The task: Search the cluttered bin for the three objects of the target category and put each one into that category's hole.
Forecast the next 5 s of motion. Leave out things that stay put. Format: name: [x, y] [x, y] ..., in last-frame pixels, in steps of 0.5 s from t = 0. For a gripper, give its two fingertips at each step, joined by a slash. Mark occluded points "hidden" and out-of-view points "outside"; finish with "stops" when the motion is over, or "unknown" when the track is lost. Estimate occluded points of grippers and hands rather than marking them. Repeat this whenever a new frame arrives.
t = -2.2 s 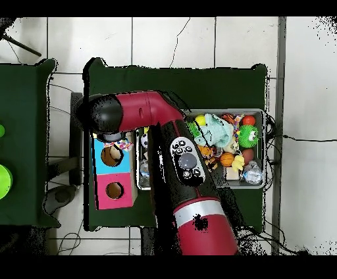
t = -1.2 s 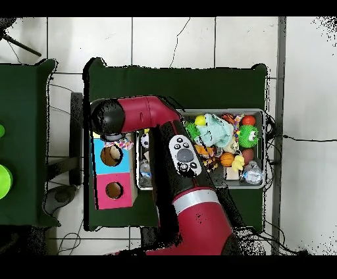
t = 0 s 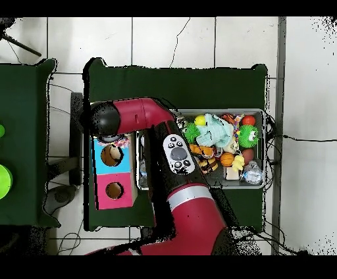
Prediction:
polka-dot cloth: [116, 138] [114, 130] [112, 126] [112, 123] [113, 122] [114, 123] [114, 124] [115, 125] [116, 128] [116, 130] [115, 131]
gripper: [112, 122]/[112, 122] [106, 115]/[106, 115] [109, 113]/[109, 113] [110, 112]/[110, 112] [109, 111]/[109, 111] [109, 113]/[113, 112] [109, 113]/[113, 112] [110, 115]/[115, 114] [109, 118]/[116, 116] [109, 118]/[117, 116] [111, 117]/[115, 115]

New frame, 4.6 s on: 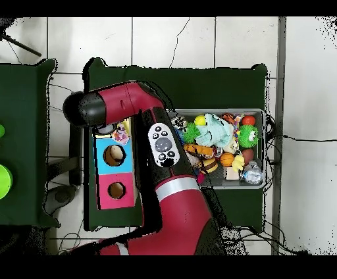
gripper: [109, 118]/[117, 116] [112, 116]/[115, 115] [115, 112]/[115, 112] [115, 112]/[115, 112] [114, 109]/[114, 109] [114, 109]/[114, 109] [114, 109]/[114, 109] [114, 109]/[114, 109] [113, 111]/[113, 111] [112, 115]/[112, 115] [106, 116]/[106, 116]

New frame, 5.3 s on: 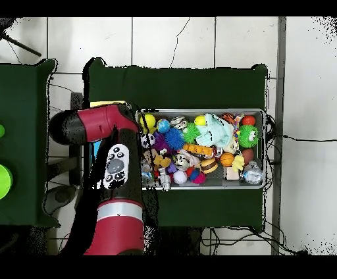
gripper: [109, 113]/[109, 113] [113, 111]/[113, 111] [113, 112]/[113, 112] [113, 112]/[114, 112] [115, 113]/[116, 113] [119, 113]/[121, 113] [116, 113]/[119, 113] [117, 112]/[118, 112] [117, 111]/[117, 111] [117, 112]/[117, 112] [117, 108]/[117, 108]

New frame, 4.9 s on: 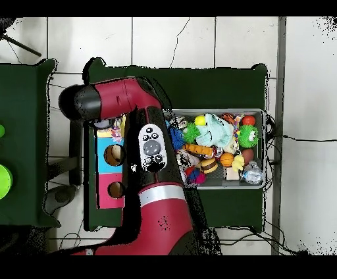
gripper: [117, 110]/[117, 110] [118, 95]/[118, 95] [121, 90]/[121, 90] [128, 95]/[128, 95] [130, 109]/[130, 109] [124, 116]/[124, 116] [117, 110]/[117, 110] [114, 111]/[114, 111] [115, 114]/[115, 114] [113, 113]/[113, 113] [111, 116]/[111, 116]

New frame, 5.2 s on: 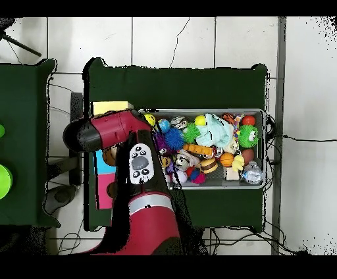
gripper: [112, 118]/[112, 118] [113, 111]/[113, 111] [117, 114]/[117, 114] [128, 118]/[128, 118] [133, 110]/[133, 110] [142, 103]/[142, 103] [159, 99]/[159, 99] [176, 96]/[176, 96] [183, 96]/[183, 96] [183, 99]/[183, 99] [189, 104]/[190, 104]

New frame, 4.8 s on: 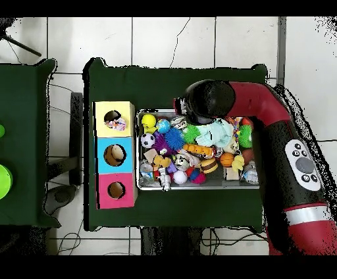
gripper: [188, 106]/[188, 106] [185, 97]/[196, 95] [192, 80]/[204, 77] [204, 67]/[216, 62] [215, 57]/[226, 52] [227, 58]/[239, 53] [242, 76]/[253, 71] [239, 89]/[250, 84] [225, 89]/[236, 84] [217, 90]/[227, 85] [216, 90]/[226, 84]

